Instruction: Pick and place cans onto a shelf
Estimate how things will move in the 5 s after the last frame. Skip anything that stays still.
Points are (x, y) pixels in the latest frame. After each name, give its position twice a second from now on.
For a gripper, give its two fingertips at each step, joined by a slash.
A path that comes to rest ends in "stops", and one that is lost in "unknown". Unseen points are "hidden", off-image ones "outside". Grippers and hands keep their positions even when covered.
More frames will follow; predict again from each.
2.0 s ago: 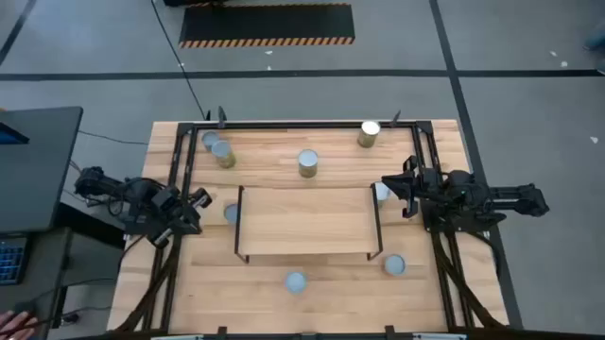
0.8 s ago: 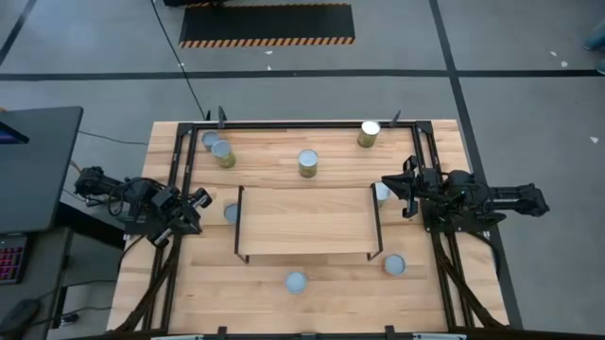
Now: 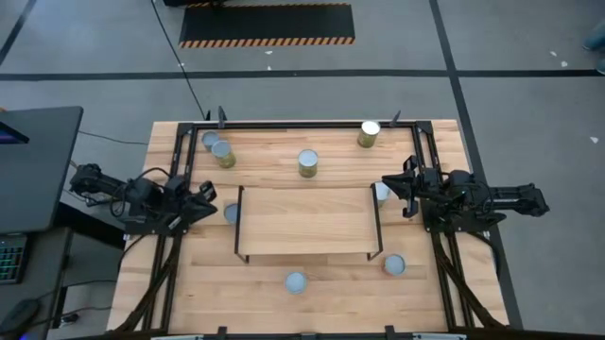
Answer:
red-labelled can: (235, 214) (235, 214) (235, 214) (235, 214) (235, 214) hidden hidden hidden (215, 222) (227, 204) (253, 198)
robot's left gripper: (217, 210)/(216, 211) (230, 185)/(230, 186) (210, 194)/(210, 196) (217, 201)/(219, 221) (228, 202)/(230, 223) (238, 207)/(238, 228) (238, 209)/(237, 226) (226, 213)/(226, 229) (213, 216)/(212, 233) (229, 183)/(228, 203) (258, 185)/(256, 204)
robot's right gripper: (382, 179)/(382, 176) (383, 178)/(383, 176) (383, 178)/(383, 176) (383, 178)/(383, 175) (383, 178)/(383, 175) (383, 178)/(383, 175) (383, 178)/(383, 175) (383, 178)/(383, 175) (383, 178)/(383, 175) (383, 178)/(383, 175) (395, 166)/(395, 164)

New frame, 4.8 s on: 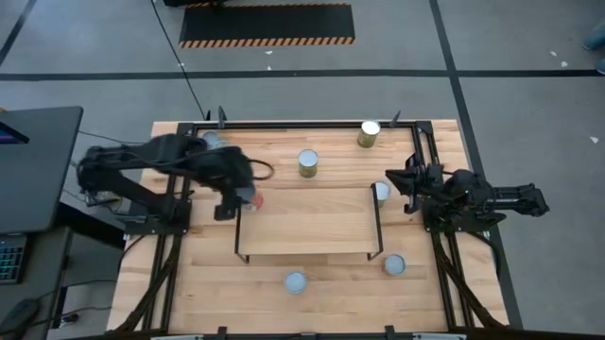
robot's left gripper: (251, 183)/(249, 203) (262, 188)/(260, 207) (264, 184)/(262, 206) (271, 180)/(269, 204) (271, 231)/(269, 255) (276, 303)/(282, 325) (280, 308)/(298, 318) (280, 282)/(302, 289) (286, 278)/(308, 286) (289, 278)/(309, 288) (294, 287)/(306, 302)
robot's right gripper: (386, 172)/(386, 170) (412, 157)/(411, 155) (413, 158)/(412, 155) (413, 157)/(411, 153) (413, 155)/(411, 151) (412, 161)/(409, 157) (409, 167)/(405, 164) (408, 167)/(404, 164) (403, 169)/(400, 166) stops

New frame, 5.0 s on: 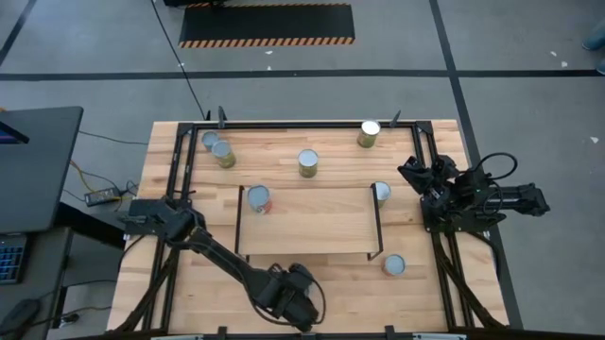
green-labelled can: hidden hidden (281, 271) (262, 238) (265, 240) (268, 241) (259, 235) stops
robot's left gripper: (294, 287)/(306, 302) (319, 308)/(307, 330) (275, 260)/(259, 277) (263, 223)/(244, 237) (268, 234)/(248, 239) (273, 238)/(254, 243) (264, 237)/(244, 242) (262, 238)/(242, 244) (265, 234)/(243, 241) stops
robot's right gripper: (401, 170)/(398, 167) (401, 175)/(398, 171) (401, 176)/(398, 172) (406, 158)/(404, 155) (409, 145)/(407, 142) (407, 147)/(405, 143) (404, 149)/(403, 145) (402, 149)/(401, 145) (402, 148)/(401, 144) (398, 149)/(397, 145) (397, 150)/(396, 146)

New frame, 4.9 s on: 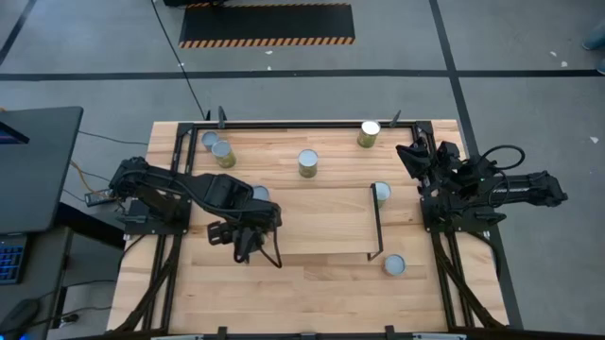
robot's left gripper: (265, 233)/(243, 240) (264, 233)/(243, 239) (266, 231)/(243, 238) (263, 233)/(242, 240) (267, 234)/(246, 242) (267, 228)/(247, 241) (264, 224)/(247, 241) (268, 215)/(252, 239) (254, 211)/(262, 237) (261, 216)/(266, 223) (266, 225)/(266, 225)
robot's right gripper: (397, 150)/(396, 146) (397, 149)/(396, 145) (397, 149)/(397, 145) (397, 149)/(396, 145) (397, 150)/(396, 146) (398, 151)/(396, 144) (397, 151)/(396, 145) (395, 154)/(393, 147) (386, 161)/(384, 155) (382, 178)/(381, 173) (392, 190)/(392, 184)

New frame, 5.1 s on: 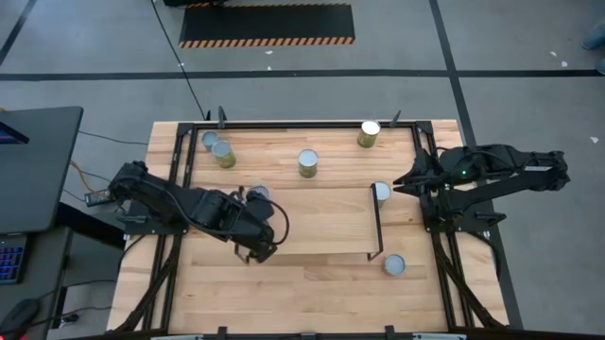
green-labelled can: (379, 195) (379, 195) (379, 195) (379, 195) (379, 195) (380, 193) (390, 182) (379, 182) (350, 191) (321, 201) (309, 205)
robot's left gripper: (263, 227)/(263, 227) (257, 229)/(257, 229) (260, 224)/(263, 229) (252, 177)/(265, 194) (247, 148)/(260, 165) (246, 136)/(259, 153) (245, 140)/(257, 156) (248, 149)/(257, 165) (242, 158)/(248, 176) (242, 172)/(246, 191) (240, 177)/(243, 197)
robot's right gripper: (392, 190)/(392, 184) (392, 190)/(392, 184) (396, 191)/(396, 180) (386, 201)/(384, 179) (381, 202)/(377, 181) (377, 202)/(373, 184) (391, 194)/(387, 175) (387, 173)/(382, 150) (329, 210)/(319, 188) (312, 215)/(303, 192) (305, 214)/(295, 186)

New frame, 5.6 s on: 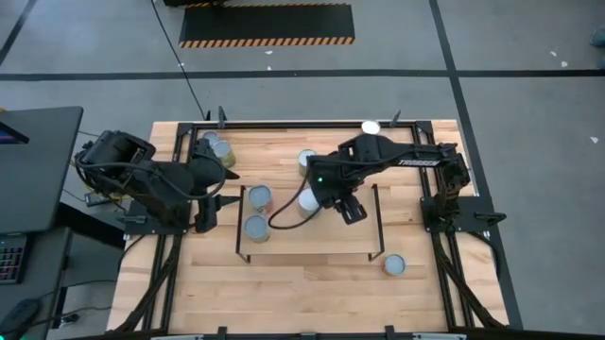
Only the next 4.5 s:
green-labelled can: (309, 204) (302, 204) (295, 205) stops
robot's left gripper: (239, 178)/(242, 198) (239, 178)/(242, 198) (239, 178)/(242, 198) (237, 172)/(238, 192) (233, 169)/(234, 190) (235, 162)/(236, 183) (247, 112)/(255, 133) (244, 104)/(254, 120) (239, 99)/(251, 113) (235, 97)/(247, 110)
robot's right gripper: (335, 209)/(328, 196) (315, 196)/(312, 192) (298, 194)/(297, 192) (297, 218)/(297, 218) (299, 213)/(299, 213) (328, 182)/(328, 182) (361, 133)/(364, 132) (369, 131)/(383, 120) (365, 131)/(376, 114) (361, 133)/(375, 119)

